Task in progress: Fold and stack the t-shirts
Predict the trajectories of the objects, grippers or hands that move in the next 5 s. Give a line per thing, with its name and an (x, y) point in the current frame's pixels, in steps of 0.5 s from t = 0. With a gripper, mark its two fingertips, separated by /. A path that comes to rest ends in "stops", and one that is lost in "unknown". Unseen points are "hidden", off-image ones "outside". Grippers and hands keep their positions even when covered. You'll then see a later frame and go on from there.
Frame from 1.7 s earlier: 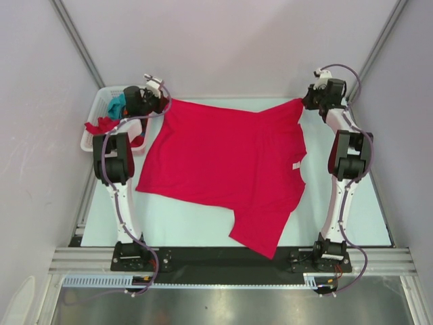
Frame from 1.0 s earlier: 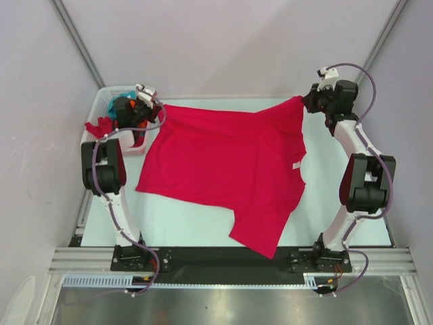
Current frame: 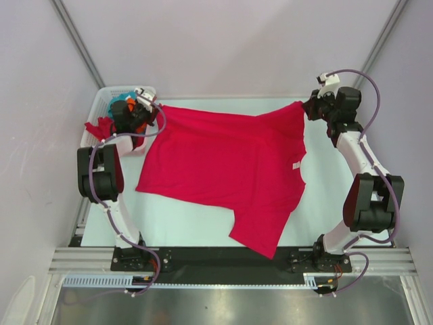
red t-shirt: (229, 167) (229, 167) (229, 167) (229, 167) (229, 169) (229, 177) (229, 180) (229, 181) (229, 181) (229, 181) (234, 180)
robot's left gripper: (161, 107)/(161, 107) (159, 107)/(159, 107) (160, 109)/(160, 109) (159, 109)/(159, 109) (159, 113)/(159, 113) (159, 124)/(159, 124) (157, 126)/(157, 127) (131, 93)/(150, 108) (187, 119)/(208, 123) (154, 167)/(174, 159) (152, 175)/(172, 166)
robot's right gripper: (303, 105)/(303, 105) (306, 104)/(306, 104) (306, 106)/(306, 106) (307, 105)/(307, 105) (307, 108)/(307, 108) (299, 134)/(299, 134) (298, 141)/(298, 141) (286, 138)/(305, 136) (268, 160)/(287, 170) (275, 177)/(292, 190) (287, 167)/(303, 181)

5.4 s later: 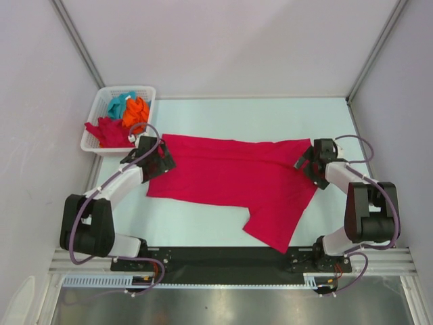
red t-shirt: (242, 179) (252, 179) (261, 178) stops
robot's left gripper: (151, 176)/(171, 166) (151, 182)/(170, 171) (156, 177)/(176, 168) (174, 140)/(188, 135) (175, 146)/(187, 144) (173, 149)/(184, 147) (174, 150)/(183, 148) (177, 152)/(178, 152) (174, 155)/(174, 155) (182, 163)/(182, 163) (176, 163)/(176, 163)
robot's right gripper: (298, 169)/(315, 183) (315, 165)/(331, 179) (314, 150)/(331, 162) (306, 121)/(323, 132) (305, 134)/(321, 144) (304, 137)/(320, 147) (304, 139)/(320, 149) (304, 140)/(320, 150) (314, 146)/(330, 158) (328, 132)/(342, 146) (296, 133)/(312, 141)

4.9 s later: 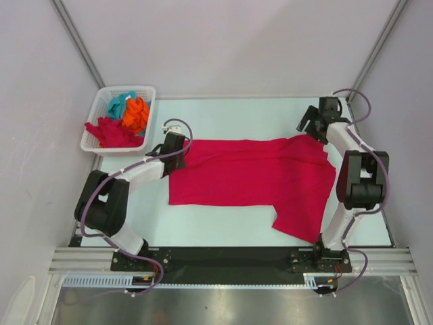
robot's left gripper: (177, 163)/(177, 163) (174, 164)/(174, 164) (174, 165)/(174, 165) (174, 164)/(174, 164) (173, 165)/(173, 165) (170, 166)/(172, 166) (170, 140)/(190, 138) (178, 141)/(194, 137) (178, 150)/(193, 145) (178, 149)/(193, 144) (175, 132)/(191, 129)
robot's right gripper: (300, 130)/(316, 139) (291, 135)/(306, 139) (298, 141)/(304, 142) (304, 144)/(304, 144) (311, 151)/(311, 151) (298, 178)/(306, 180) (295, 139)/(312, 147) (299, 133)/(312, 142) (304, 135)/(316, 144) (310, 141)/(322, 151) (305, 112)/(324, 122)

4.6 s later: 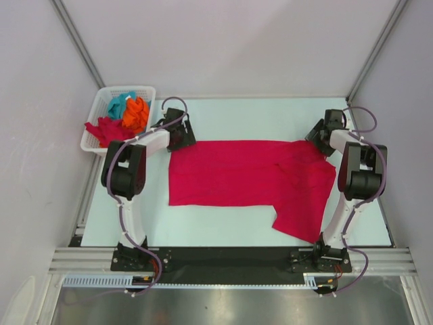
red t-shirt: (261, 179) (261, 179) (261, 179) (261, 179) (263, 175) (264, 165) (265, 156) stops
robot's left gripper: (178, 149)/(193, 144) (172, 127)/(189, 123) (177, 140)/(186, 139) (180, 150)/(195, 149) (182, 145)/(199, 146) (187, 133)/(204, 134) (185, 124)/(202, 123) (175, 107)/(194, 106) (162, 163)/(179, 156) (171, 179)/(181, 170) (174, 184)/(181, 176)
robot's right gripper: (310, 142)/(322, 151) (306, 108)/(326, 118) (302, 135)/(318, 143) (297, 145)/(314, 151) (295, 140)/(313, 146) (294, 128)/(312, 134) (297, 119)/(314, 126) (300, 105)/(319, 113) (313, 151)/(331, 166) (319, 175)/(334, 193) (329, 181)/(342, 201)

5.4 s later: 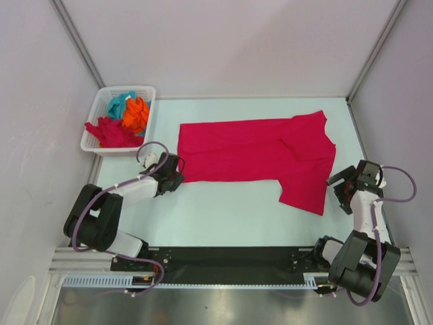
red t-shirt: (265, 155) (265, 155) (265, 155) (265, 155) (265, 154) (263, 153) (261, 150) (259, 141) (258, 139) stops
robot's left gripper: (179, 182)/(181, 179) (181, 180)/(181, 180) (181, 180)/(181, 180) (181, 179)/(181, 179) (181, 179)/(181, 179) (181, 179)/(181, 179) (178, 170)/(178, 170) (174, 155)/(174, 155) (172, 153)/(172, 153) (171, 150)/(171, 150) (172, 146)/(172, 146)
robot's right gripper: (329, 185)/(341, 204) (320, 191)/(327, 206) (314, 205)/(323, 221) (317, 208)/(325, 222) (320, 209)/(324, 214) (323, 206)/(323, 206) (331, 171)/(331, 171) (340, 134)/(340, 134) (336, 127)/(336, 127) (327, 121)/(327, 121) (326, 110)/(326, 110)

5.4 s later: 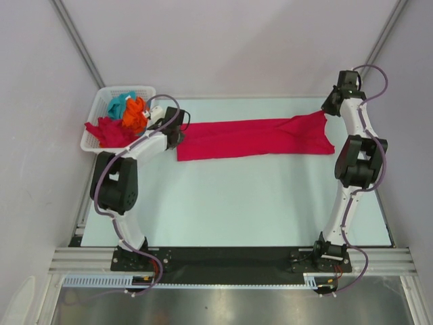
robot's left gripper: (175, 140)/(175, 140) (177, 137)/(177, 137) (169, 133)/(187, 125) (179, 107)/(202, 102) (183, 140)/(205, 137) (183, 138)/(204, 135) (184, 139)/(206, 136) (185, 140)/(207, 138) (188, 144)/(208, 142) (188, 146)/(209, 144) (194, 147)/(214, 145)
robot's right gripper: (326, 112)/(326, 112) (325, 116)/(325, 116) (313, 108)/(330, 118) (302, 106)/(318, 119) (293, 125)/(308, 139) (288, 121)/(301, 134) (284, 109)/(297, 122) (277, 104)/(290, 117) (271, 105)/(285, 116) (269, 112)/(284, 122) (298, 123)/(314, 134)

